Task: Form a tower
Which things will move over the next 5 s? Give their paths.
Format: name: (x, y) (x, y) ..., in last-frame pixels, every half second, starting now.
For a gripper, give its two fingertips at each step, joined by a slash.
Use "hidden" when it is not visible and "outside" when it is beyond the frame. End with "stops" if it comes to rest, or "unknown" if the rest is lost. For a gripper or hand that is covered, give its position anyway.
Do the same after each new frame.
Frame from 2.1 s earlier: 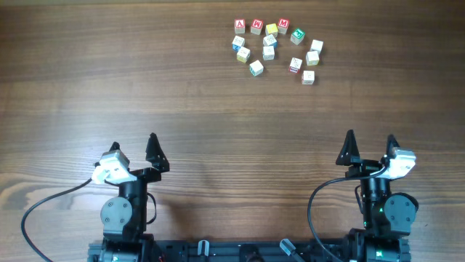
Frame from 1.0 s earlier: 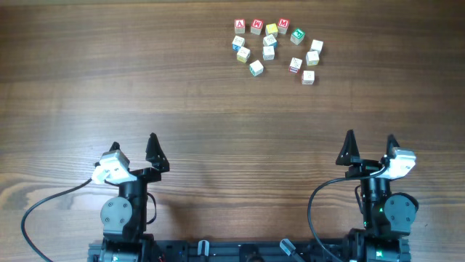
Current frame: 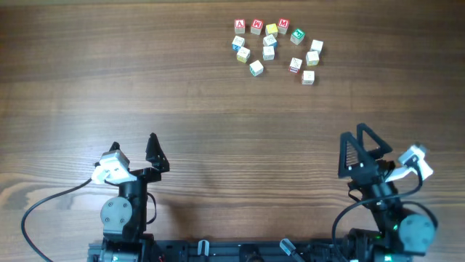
right gripper: (344, 133)/(360, 124) (316, 62)/(327, 62) (276, 39)/(296, 39) (259, 55)/(280, 55) (262, 55)/(276, 55) (270, 45)/(283, 45) (258, 75)/(271, 75) (247, 101)/(259, 102) (243, 105)/(255, 104) (239, 108)/(251, 107) (239, 109)/(251, 108)

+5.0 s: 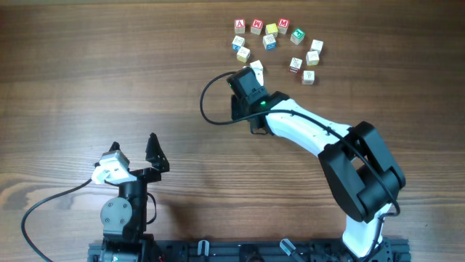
green V letter block: (296, 65) (296, 65) (296, 65) hidden hidden hidden (295, 101) (295, 102) hidden hidden hidden
right gripper: (239, 109)/(251, 108) (246, 95)/(264, 96) (252, 70)/(286, 75) (277, 65)/(305, 70) (285, 70)/(299, 72) (278, 76)/(300, 77) (275, 87)/(307, 88) (284, 98)/(306, 98) (277, 96)/(289, 96) (255, 91)/(268, 91) (247, 95)/(259, 95)

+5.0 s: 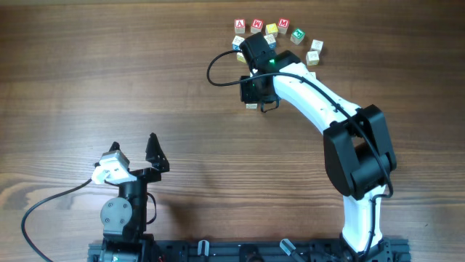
yellow-sided letter block: (312, 58) (312, 58) (312, 58) (312, 58) (312, 58) hidden hidden (307, 65) (254, 70) (254, 79) (253, 87)
right gripper: (247, 95)/(259, 95) (246, 95)/(259, 95) (246, 97)/(259, 97) (246, 97)/(259, 97) (239, 95)/(265, 95) (257, 80)/(290, 81) (292, 57)/(324, 60) (301, 63)/(314, 65) (248, 68)/(261, 68) (244, 77)/(263, 78) (241, 86)/(266, 87)

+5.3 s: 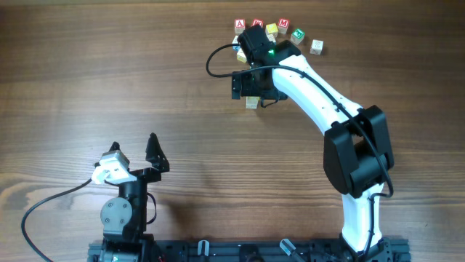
right gripper: (239, 92)/(267, 92) (236, 92)/(270, 93) (238, 101)/(262, 102) (241, 99)/(259, 101) (243, 98)/(257, 101) (238, 96)/(263, 102) (243, 98)/(258, 101) (243, 99)/(258, 101) (241, 101)/(260, 102) (233, 98)/(268, 102) (227, 87)/(269, 101)

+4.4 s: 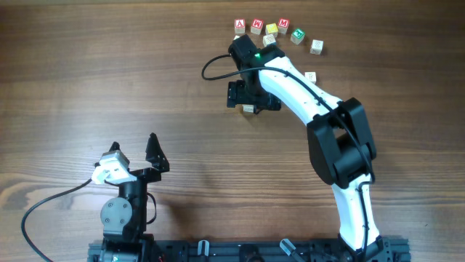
right gripper: (234, 100)/(268, 103) (229, 89)/(269, 101) (229, 85)/(269, 99) (235, 90)/(265, 98) (241, 94)/(259, 97) stops

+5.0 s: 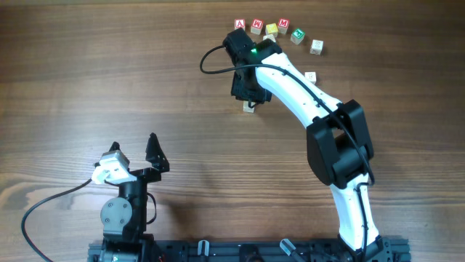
right gripper: (243, 94)/(256, 97) (243, 93)/(257, 96) (244, 94)/(258, 97) (242, 96)/(257, 99) (243, 95)/(257, 98) (243, 95)/(257, 97) (243, 95)/(257, 97) (238, 94)/(263, 98) (233, 93)/(268, 99) (236, 98)/(266, 95) (243, 107)/(261, 86)

